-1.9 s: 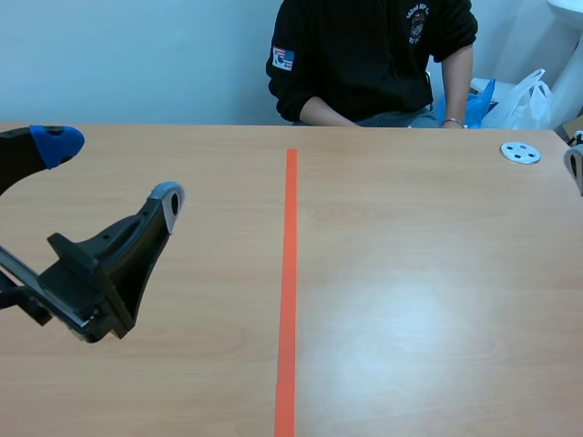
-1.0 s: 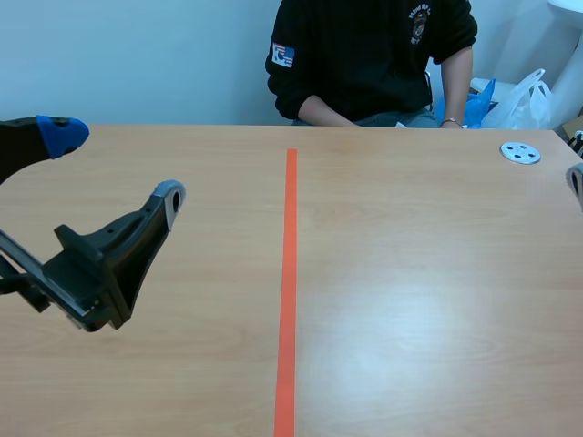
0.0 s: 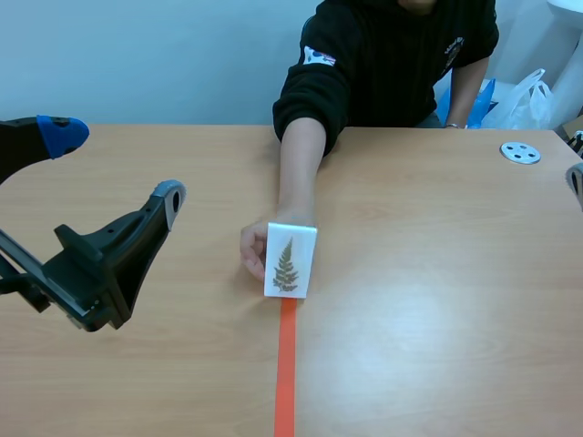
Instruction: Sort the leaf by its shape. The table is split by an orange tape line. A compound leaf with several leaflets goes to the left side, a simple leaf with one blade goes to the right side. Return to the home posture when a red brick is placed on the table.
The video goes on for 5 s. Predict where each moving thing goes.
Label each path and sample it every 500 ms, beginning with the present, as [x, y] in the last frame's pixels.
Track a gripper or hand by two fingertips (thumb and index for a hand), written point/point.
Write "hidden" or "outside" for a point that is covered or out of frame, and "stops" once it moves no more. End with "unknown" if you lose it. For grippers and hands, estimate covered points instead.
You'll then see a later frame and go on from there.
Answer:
white card with lacy fern leaf: [290, 260] [288, 263] [286, 266] [286, 267] [286, 267] [286, 267] [286, 267] [283, 271] [392, 187] hidden hidden
leafy sprig card on green brick: hidden hidden hidden hidden hidden [459, 114] [429, 116] hidden hidden hidden hidden
hand on the left: [284, 259]/[270, 266] outside outside outside outside [432, 120]/[424, 127] [426, 123]/[419, 131] outside outside outside outside
hand on the right: outside outside outside outside outside [458, 103]/[473, 109] [436, 103]/[435, 116] [488, 133]/[502, 133] outside outside [487, 128]/[510, 128]
robot's right gripper: [580, 168]/outside [579, 172]/outside [505, 210]/[559, 170] [398, 220]/[432, 180] [283, 285]/[312, 244] [275, 304]/[304, 262] [270, 282]/[288, 258] [280, 270]/[284, 265] [392, 189]/[397, 187] outside outside

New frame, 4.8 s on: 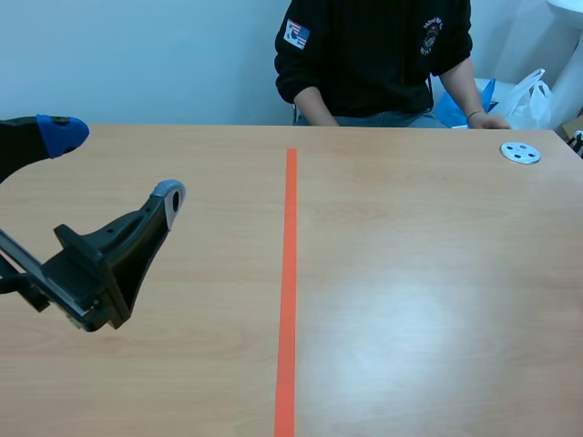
leafy sprig card on green brick: hidden hidden hidden hidden hidden hidden [326, 165] [282, 281] [283, 290] stops
hand on the left: outside outside outside outside outside outside [331, 168]/[317, 180] [312, 271]/[246, 279] [327, 214]/[262, 228] outside outside
robot's right gripper: outside outside outside outside outside outside outside outside outside outside [458, 230]/[501, 198]

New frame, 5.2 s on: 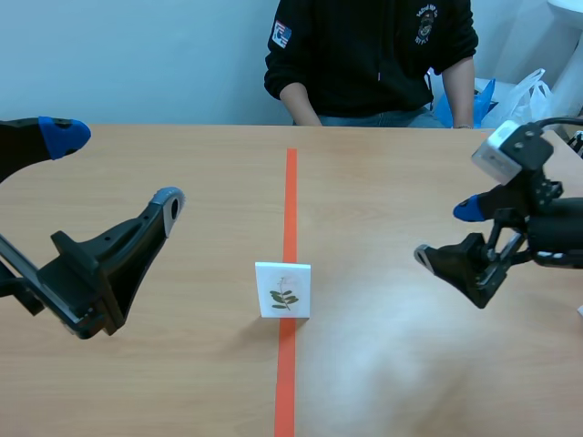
leafy sprig card on green brick: [283, 290] [283, 290] [283, 290] [283, 290] [288, 284] [296, 276] [303, 268] [447, 216] [519, 226] [524, 247] [522, 246]
robot's right gripper: [420, 250]/[456, 215] [301, 289]/[332, 248] [253, 317]/[287, 275] [258, 314]/[284, 280] [269, 297]/[275, 289] [269, 293]/[272, 289] [296, 264]/[298, 261] [459, 205]/[462, 204] [517, 231]/[521, 231] [521, 244]/[526, 244] [505, 243]/[550, 242]

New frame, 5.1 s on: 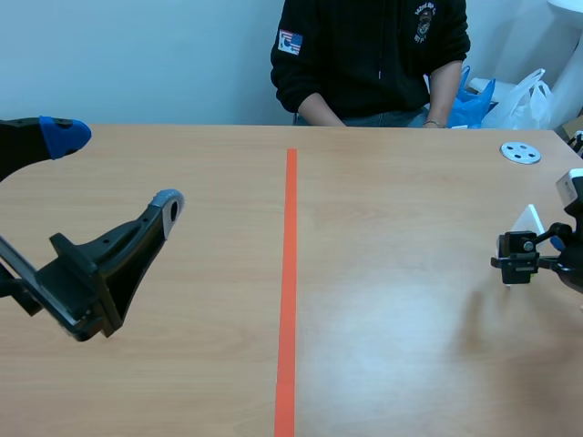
dark fern card on yellow brick: hidden hidden hidden hidden [332, 122] [282, 258] [282, 266] stops
hand on the left: outside outside outside outside [323, 133]/[325, 151] [305, 259]/[266, 271] [320, 237]/[244, 248] [334, 150]/[307, 162] outside outside [339, 130]/[326, 143]
hand on the right: outside outside outside outside outside outside outside outside [433, 127]/[444, 137] [432, 113]/[437, 119] [455, 122]/[462, 126]
robot's left gripper: [88, 139]/[170, 191] [88, 139]/[170, 191] [88, 139]/[170, 191] [88, 139]/[170, 191] [79, 140]/[157, 169] [67, 142]/[147, 167] stops
robot's right gripper: [506, 238]/[556, 238] [559, 157]/outside outside [570, 50]/outside [561, 92]/outside [554, 87]/outside [554, 88]/outside [556, 128]/outside [444, 215]/[499, 174] [365, 259]/[405, 217] [283, 277]/[320, 232]

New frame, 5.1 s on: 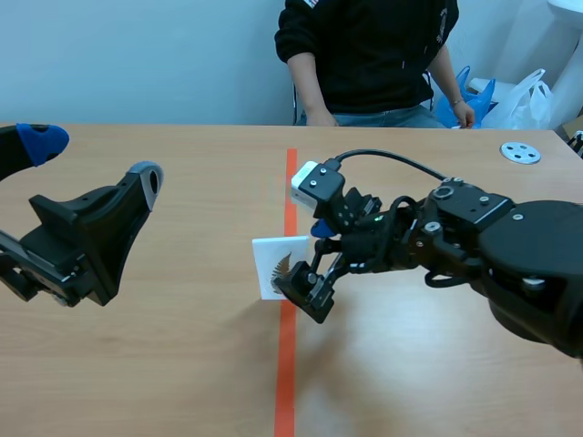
dark fern card on yellow brick: [282, 268] [282, 268] [282, 269] [320, 245] [417, 182] [530, 178] [538, 203] [530, 218] [540, 216] [551, 217] [551, 217]
white card with ginkgo leaf: hidden hidden hidden hidden [530, 93] [473, 94] [421, 116] [393, 132] [393, 135] [394, 138] [384, 129]
hand on the left: [339, 130]/[326, 143] [340, 129]/[328, 141] [343, 126]/[333, 139] [345, 125]/[337, 138] [347, 126]/[338, 138] [344, 125]/[335, 138] [362, 127]/[353, 139] [375, 129]/[366, 139] [375, 129]/[366, 139] outside outside
hand on the right: [461, 126]/[469, 128] [451, 125]/[461, 129] [448, 124]/[456, 128] [462, 114]/[473, 118] [504, 92]/[518, 91] [478, 82]/[478, 93] [433, 104]/[430, 113] [405, 121]/[401, 126] [415, 123]/[415, 130] [432, 127]/[439, 136] outside
robot's right gripper: [273, 280]/[310, 235] [249, 290]/[282, 250] [263, 268]/[269, 261] [270, 257]/[274, 253] [384, 171]/[389, 170] [533, 148]/[539, 147] [575, 174]/outside [553, 182]/outside [554, 172]/outside outside [567, 91]/outside

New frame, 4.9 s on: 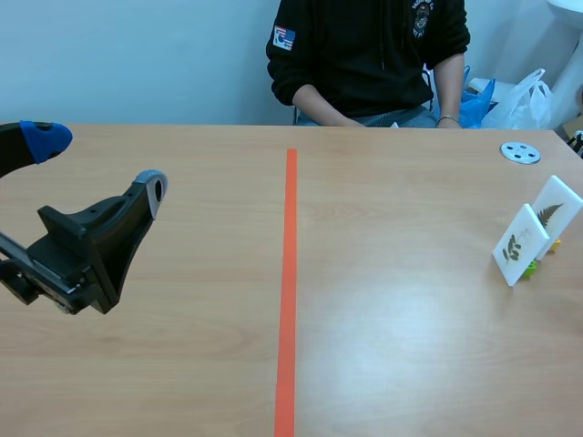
white card with ginkgo leaf: [393, 138] [352, 89] [317, 188] [289, 268] stops
hand on the left: outside [339, 95]/[336, 109] [315, 186]/[291, 199] [304, 243]/[260, 255] [337, 175]/[279, 190] outside outside outside [340, 126]/[331, 137] [343, 122]/[336, 133] [344, 124]/[337, 135]
hand on the right: outside outside outside outside outside outside [430, 111]/[435, 121] [436, 115]/[441, 121] [459, 127]/[467, 132] outside [500, 113]/[508, 110]
robot's left gripper: [69, 141]/[152, 174] [70, 141]/[152, 176] [69, 133]/[152, 169] [69, 133]/[152, 169] [69, 132]/[152, 168] [70, 161]/[135, 199] [141, 224]/[181, 268] [199, 238]/[233, 280] [254, 244]/[288, 285] [279, 247]/[312, 283] [288, 257]/[298, 268]
robot's right gripper: outside [430, 179]/[503, 135] [436, 172]/[514, 134] [432, 172]/[511, 135] stops

